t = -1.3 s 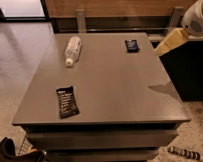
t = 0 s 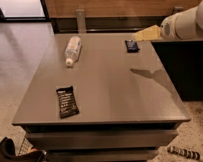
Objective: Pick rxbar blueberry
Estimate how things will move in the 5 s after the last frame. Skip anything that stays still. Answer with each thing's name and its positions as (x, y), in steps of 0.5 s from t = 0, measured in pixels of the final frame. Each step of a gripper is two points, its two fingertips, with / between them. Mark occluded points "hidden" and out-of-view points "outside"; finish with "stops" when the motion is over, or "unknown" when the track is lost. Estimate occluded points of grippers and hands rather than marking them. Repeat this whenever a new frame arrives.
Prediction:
robot gripper: (133, 39)/(133, 36) (128, 38)/(128, 36) (123, 38)/(123, 36) (120, 39)/(120, 37) (119, 41)/(119, 38) (118, 43)/(119, 40) (117, 45)/(118, 42) stops

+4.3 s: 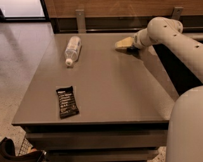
dark blue snack bar: (132, 46) (132, 46) (132, 46) (132, 46) (132, 46) (132, 46) (132, 46) (131, 46) (130, 46) (129, 46) (129, 37)
robot gripper: (115, 47)/(116, 44) (116, 46)/(117, 43) (118, 45)/(119, 42) (118, 45)/(118, 42) (116, 48)/(117, 45) (115, 49)/(115, 46) (115, 49)/(115, 46) (118, 48)/(118, 44) (119, 47)/(119, 43) (120, 45)/(119, 42) (119, 37)/(118, 34)

